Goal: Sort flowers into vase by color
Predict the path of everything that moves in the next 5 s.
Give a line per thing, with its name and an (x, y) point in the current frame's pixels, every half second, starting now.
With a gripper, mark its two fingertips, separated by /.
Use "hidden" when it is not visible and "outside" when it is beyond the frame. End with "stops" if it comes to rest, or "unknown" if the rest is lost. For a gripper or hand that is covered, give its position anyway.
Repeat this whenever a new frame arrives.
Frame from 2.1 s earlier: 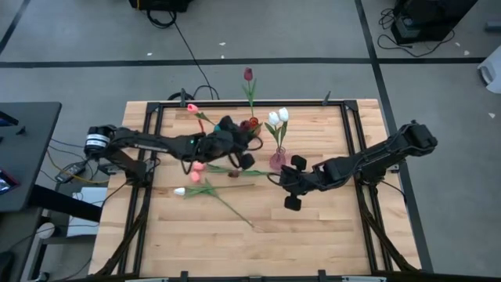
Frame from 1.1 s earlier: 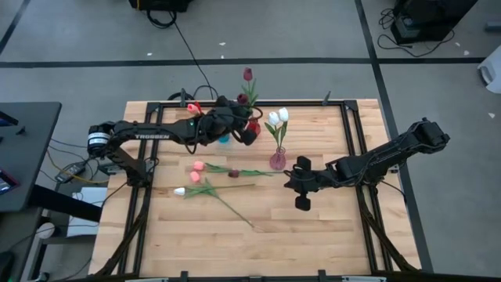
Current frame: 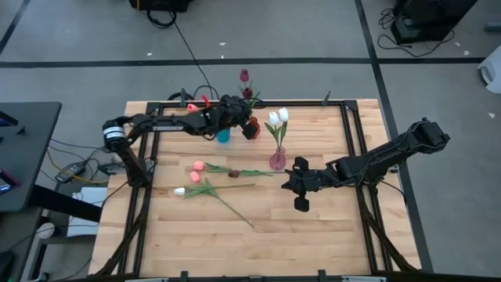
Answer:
dark red tulip: (250, 108) (250, 100) stops
robot's left gripper: (250, 111)/(251, 112) (250, 112)/(254, 116) (243, 119)/(247, 124) (246, 139)/(249, 146) (226, 158)/(228, 166) (216, 168)/(217, 176) (209, 164)/(210, 172) (209, 167)/(210, 175) (206, 163)/(207, 171) stops
robot's right gripper: (282, 188)/(282, 187) (281, 188)/(281, 187) (280, 187)/(280, 186) (275, 179)/(275, 179) (269, 180)/(270, 178) (254, 184)/(254, 182) (245, 188)/(246, 182) (238, 187)/(240, 177) (236, 179)/(237, 169) (255, 179)/(256, 170) (264, 178)/(264, 171)

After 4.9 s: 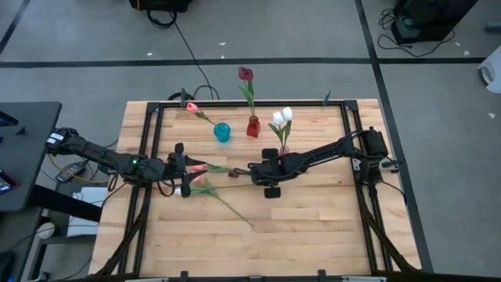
dark red tulip: (258, 173) (258, 173) (258, 173) (258, 173) (258, 173) (258, 173) (257, 173) (254, 173) (245, 171) (231, 166) (228, 148)
pink tulip: (228, 170) (228, 170) (228, 170) (228, 170) (228, 170) (228, 170) (228, 169) (229, 163) stops
robot's right gripper: (264, 178)/(264, 170) (265, 183)/(264, 176) (273, 174)/(272, 168) (278, 170)/(277, 164) (280, 167)/(280, 161) (265, 178)/(266, 172) (266, 175)/(266, 170) (265, 173)/(265, 173) (250, 172)/(250, 172) (234, 175)/(234, 174) (231, 150)/(231, 150)

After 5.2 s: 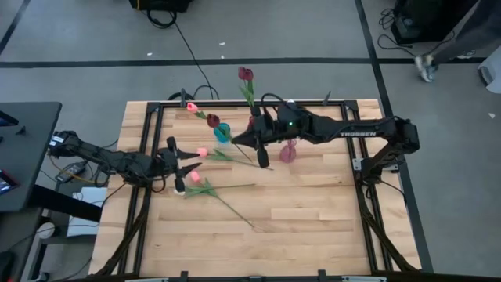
dark red tulip: (229, 137) (237, 112) (245, 87) (254, 63) (251, 55) (254, 73) (251, 93) (250, 97) (249, 99) (244, 98) (240, 98)
robot's left gripper: (200, 155)/(202, 163) (197, 149)/(200, 156) (197, 148)/(200, 155) (196, 143)/(199, 150) (195, 141)/(199, 148) stops
robot's right gripper: (232, 142)/(232, 141) (234, 117)/(234, 117) (244, 95)/(244, 95) (254, 70)/(254, 70) (253, 61)/(252, 61) (256, 77)/(256, 77) (252, 96)/(252, 96) (251, 98)/(251, 98) (252, 101)/(250, 99) (254, 97)/(252, 93) (268, 75)/(266, 70)

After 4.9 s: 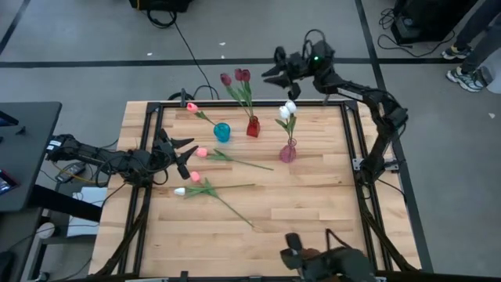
pink tulip: (218, 197) (218, 197) (218, 197) (218, 197) (218, 197) (218, 197) (218, 197) (227, 186) stops
white tulip: (209, 189) (209, 189) (209, 189) (209, 189) (209, 189) (209, 189) (209, 189) (213, 179) (223, 157) (222, 146) (219, 154)
robot's left gripper: (194, 139)/(198, 146) (194, 139)/(198, 146) (195, 142)/(199, 149) (199, 148)/(201, 155) (202, 162)/(203, 169) (202, 163)/(203, 170) (202, 163)/(203, 170) (203, 166)/(202, 174) (205, 168)/(205, 175) (212, 169)/(212, 177) (215, 165)/(216, 172)
robot's right gripper: (264, 81)/(262, 76) (262, 90)/(263, 84) (245, 135)/(245, 129) (234, 160)/(234, 155) (225, 189)/(225, 184) (226, 190)/(226, 185) (230, 190)/(230, 186) (238, 180)/(238, 180) (244, 164)/(244, 164) (243, 161)/(243, 161) (240, 165)/(240, 164)

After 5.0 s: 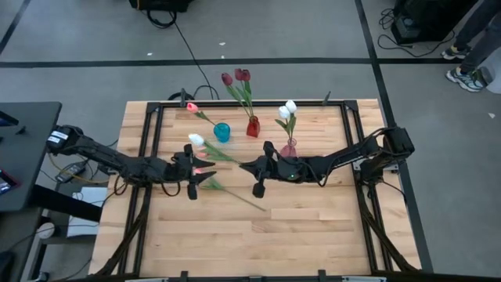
white tulip: (219, 154) (219, 157) (218, 160) (217, 161) (217, 163) (221, 164) (225, 160) (251, 147) (272, 136) (277, 131) (283, 126)
robot's left gripper: (215, 165)/(216, 172) (221, 163)/(222, 171) (231, 160)/(233, 168) (230, 156)/(232, 165) (231, 161)/(231, 161) (233, 163)/(233, 163) (237, 162)/(237, 162) (259, 145)/(259, 145) (282, 137)/(282, 138) (284, 125)/(284, 125) (290, 126)/(290, 126)
robot's right gripper: (240, 165)/(240, 164) (238, 165)/(238, 165) (237, 168)/(237, 167) (237, 169)/(237, 168) (237, 169)/(238, 168) (241, 168)/(244, 158) (265, 157)/(269, 147) (284, 150)/(288, 141) (301, 148)/(305, 139) (306, 144)/(311, 135) (305, 146)/(309, 137)

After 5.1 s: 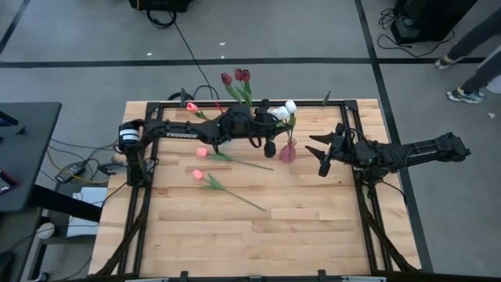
white tulip: (284, 125) (290, 126) (290, 125) (291, 123) stops
robot's left gripper: (290, 126)/(290, 127) (297, 133)/(297, 134) (294, 133)/(294, 140) (288, 130)/(289, 140) (278, 130)/(278, 139) (254, 138)/(255, 148) (237, 150)/(238, 160) (221, 150)/(222, 159) (212, 158)/(212, 168) stops
robot's right gripper: (305, 146)/(309, 137) (304, 146)/(309, 136) (304, 146)/(309, 137) (305, 147)/(309, 137) (307, 145)/(312, 136) (301, 151)/(305, 142) (280, 163)/(283, 154) (257, 173)/(259, 163) (245, 180)/(247, 170) (236, 184)/(238, 174) (245, 179)/(248, 170)

